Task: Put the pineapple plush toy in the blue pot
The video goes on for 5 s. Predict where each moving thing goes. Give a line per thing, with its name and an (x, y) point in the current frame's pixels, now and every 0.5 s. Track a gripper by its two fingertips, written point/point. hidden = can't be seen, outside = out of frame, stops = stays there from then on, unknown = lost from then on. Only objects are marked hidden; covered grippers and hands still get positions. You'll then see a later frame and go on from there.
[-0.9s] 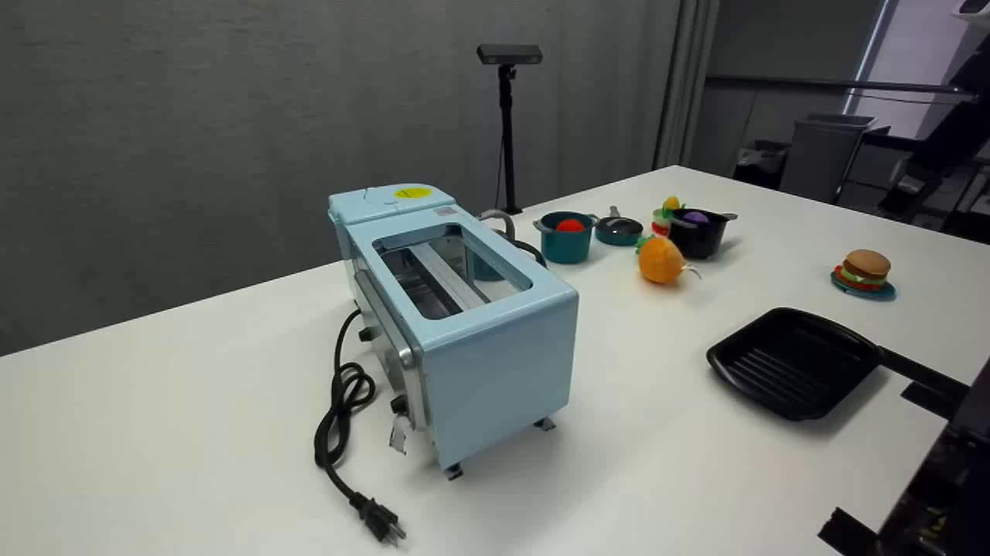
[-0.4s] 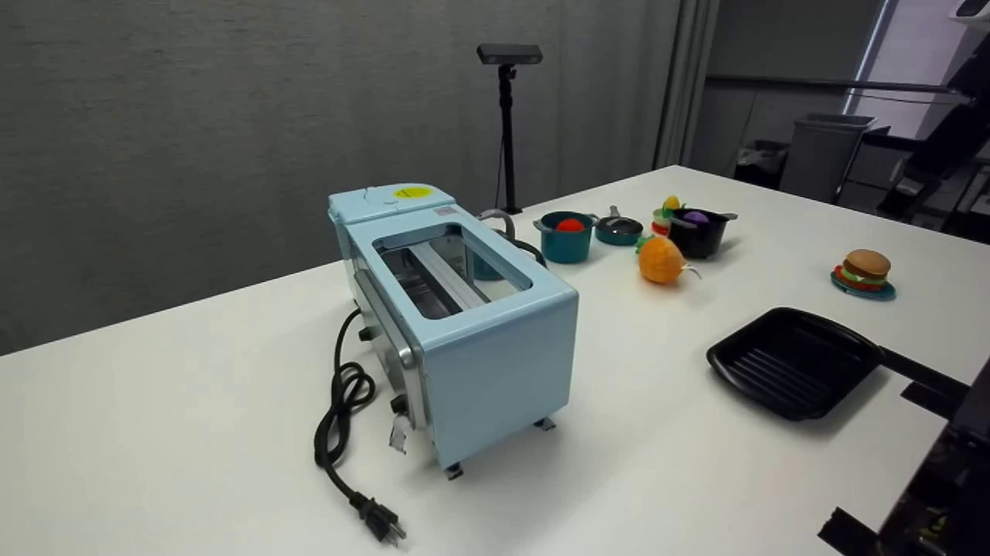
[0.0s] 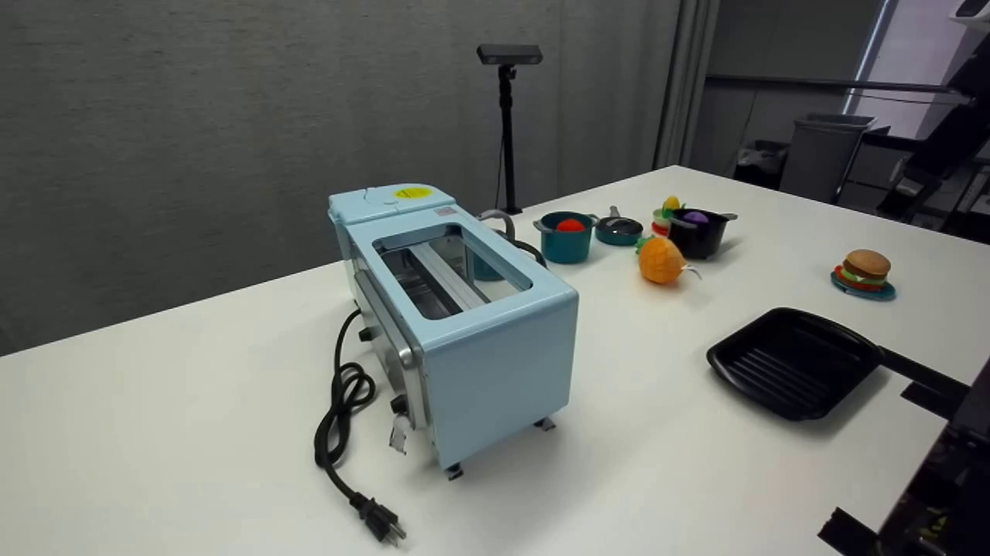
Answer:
gripper: (904, 206)/(888, 214) (904, 206)/(888, 214) (904, 206)/(888, 214) (904, 206)/(888, 214) (897, 205)/(880, 213) (870, 205)/(848, 214) (812, 204)/(782, 211) (780, 207)/(747, 215) (775, 207)/(741, 215) (774, 208)/(740, 216) (764, 213)/(730, 222)

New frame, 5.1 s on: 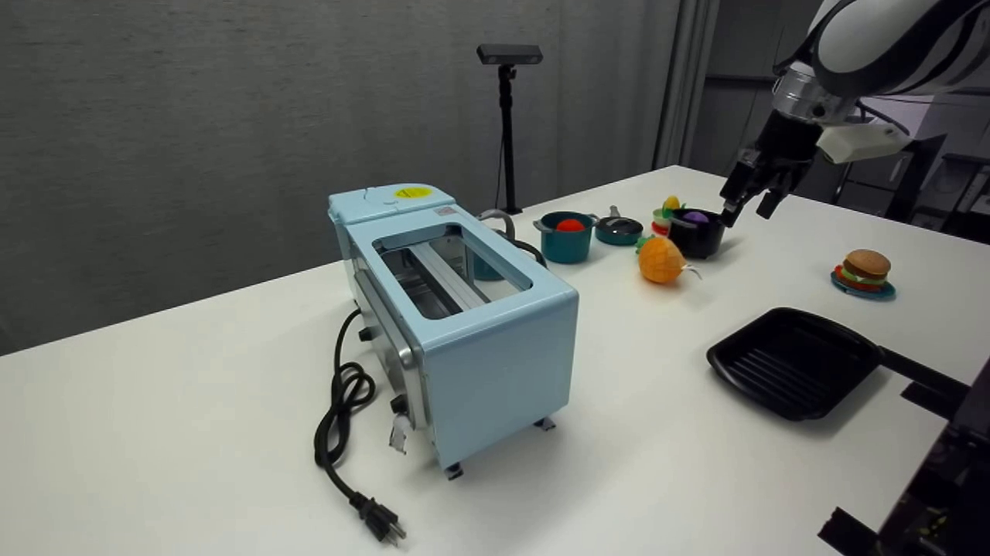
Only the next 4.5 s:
pineapple plush toy: (661, 259) (661, 259) (661, 259) (660, 259) (651, 241) (635, 216) (612, 193) (592, 186) (585, 186) (579, 188)
gripper: (762, 215)/(726, 223) (717, 218)/(683, 227) (688, 233)/(655, 243) (677, 246)/(648, 255) (662, 243)/(651, 247) (646, 215)/(643, 216) (619, 190)/(616, 191) (595, 185)/(591, 185) (595, 179)/(591, 180) (582, 186)/(577, 186)

